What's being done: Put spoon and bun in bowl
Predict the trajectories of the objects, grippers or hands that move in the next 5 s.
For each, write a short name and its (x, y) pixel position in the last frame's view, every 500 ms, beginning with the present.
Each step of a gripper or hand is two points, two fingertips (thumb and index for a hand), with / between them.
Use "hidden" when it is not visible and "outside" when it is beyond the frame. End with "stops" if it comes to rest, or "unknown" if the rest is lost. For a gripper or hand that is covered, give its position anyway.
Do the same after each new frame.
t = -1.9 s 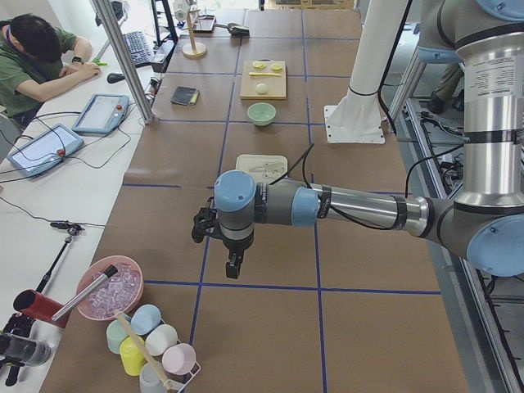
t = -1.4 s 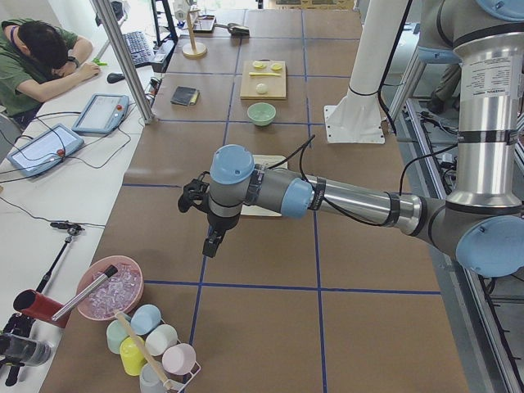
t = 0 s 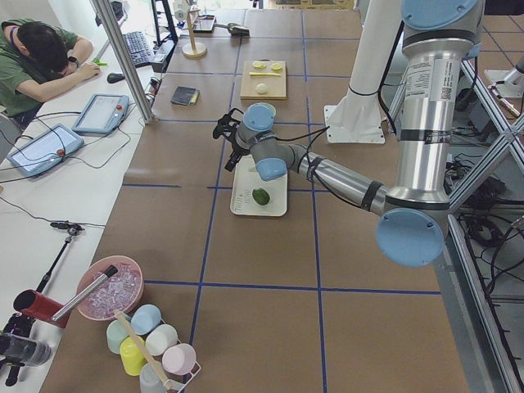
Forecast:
white spoon: (264, 167) (264, 167) (264, 167) (264, 167) (264, 167) (264, 161) (261, 143) (260, 128) (260, 115) stops
robot's left gripper: (229, 168)/(241, 149) (248, 174)/(251, 158) (254, 173)/(254, 161) (257, 174)/(257, 163) (260, 173)/(260, 163) (258, 169)/(258, 167) (256, 152)/(256, 149) (251, 127)/(249, 124) (256, 117)/(255, 115) (259, 117)/(255, 110) (259, 121)/(258, 107)

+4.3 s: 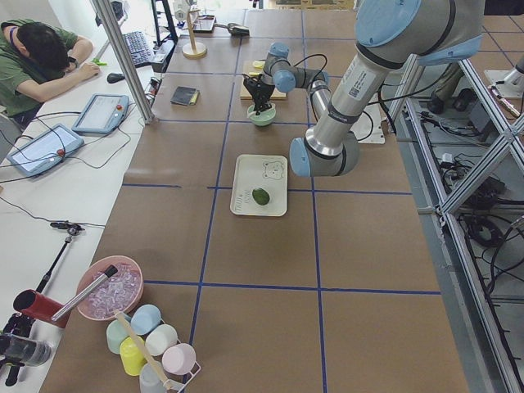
robot's left gripper: (258, 116)/(256, 113) (261, 119)/(256, 107) (248, 125)/(253, 111) (210, 157)/(226, 145) (199, 234)/(213, 212) (237, 277)/(242, 247) (241, 275)/(246, 244) (240, 271)/(245, 241) stops
robot's right gripper: (255, 11)/(252, 4) (255, 11)/(252, 4) (254, 10)/(250, 4) (253, 11)/(249, 4) (248, 18)/(245, 13) (247, 37)/(245, 31) (256, 69)/(253, 60) (259, 86)/(256, 76) (264, 93)/(261, 84) (263, 92)/(262, 90) (260, 93)/(259, 92)

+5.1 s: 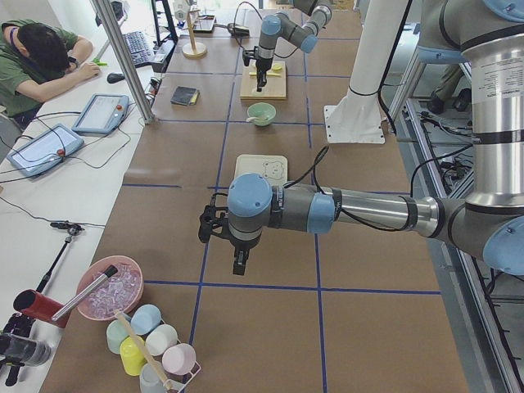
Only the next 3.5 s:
white bun: (261, 88) (261, 97) (260, 107) (260, 114) stops
hand on the right: (95, 66)/(101, 70) (95, 66)/(101, 70) (95, 66)/(101, 70) (95, 66)/(101, 70) (95, 66)/(101, 70) (94, 65)/(100, 69) (93, 62)/(99, 66) (88, 58)/(93, 63)
robot's left gripper: (240, 268)/(245, 238) (240, 268)/(245, 238) (240, 268)/(245, 238) (240, 269)/(246, 238) (242, 280)/(247, 250) (245, 287)/(252, 257) (246, 287)/(253, 257) (247, 283)/(254, 253)
robot's right gripper: (259, 93)/(258, 92) (258, 103)/(257, 102) (261, 110)/(260, 101) (249, 97)/(248, 86) (229, 58)/(225, 49) (229, 26)/(224, 18) (247, 8)/(243, 0) (264, 7)/(261, 0)

